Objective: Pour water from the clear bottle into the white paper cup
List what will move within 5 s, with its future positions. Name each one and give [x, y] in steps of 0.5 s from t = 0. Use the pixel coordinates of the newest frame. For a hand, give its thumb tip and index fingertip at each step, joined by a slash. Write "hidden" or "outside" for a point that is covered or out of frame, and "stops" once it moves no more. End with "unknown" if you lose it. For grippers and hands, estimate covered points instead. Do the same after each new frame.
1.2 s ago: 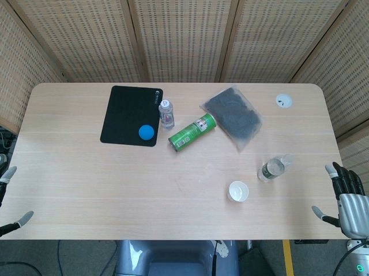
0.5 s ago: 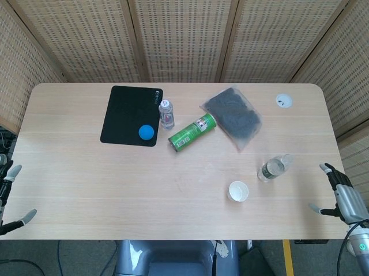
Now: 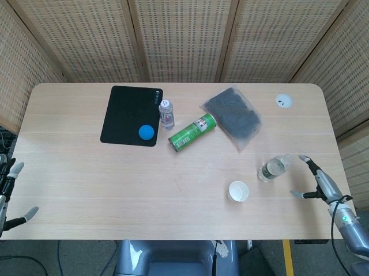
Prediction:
clear bottle with green label: [274, 168] [273, 167] [272, 167] [271, 167] [275, 162] [281, 168] [286, 175] [286, 177] [285, 176] [280, 174] [273, 175]
left robot hand: [37, 208]/[23, 163] [39, 204]/[25, 160] [39, 203]/[26, 159] [39, 202]/[26, 159] [40, 204]/[27, 159] [40, 204]/[27, 160] [41, 204]/[28, 160] stops
right robot hand: [291, 191]/[300, 156] [267, 183]/[274, 149] [264, 177]/[274, 143] [261, 174]/[265, 157] [262, 171]/[264, 155] [272, 177]/[272, 160] [280, 184]/[278, 166] [282, 185]/[280, 166] [280, 184]/[277, 165] [276, 183]/[270, 164] [269, 182]/[262, 164]

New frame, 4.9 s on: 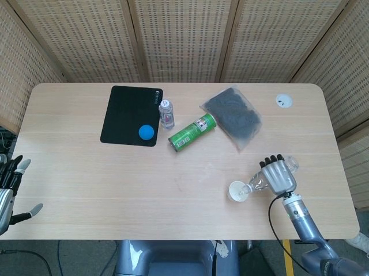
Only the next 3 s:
clear bottle with green label: [273, 175] [273, 174] [271, 169] [267, 161] [261, 159] [253, 163] [250, 163]
right robot hand: [269, 182]/[262, 164] [268, 181]/[261, 163] [267, 178]/[262, 159] [259, 170]/[263, 150] [250, 169]/[256, 149] [243, 171]/[248, 151] [244, 174]/[245, 148]

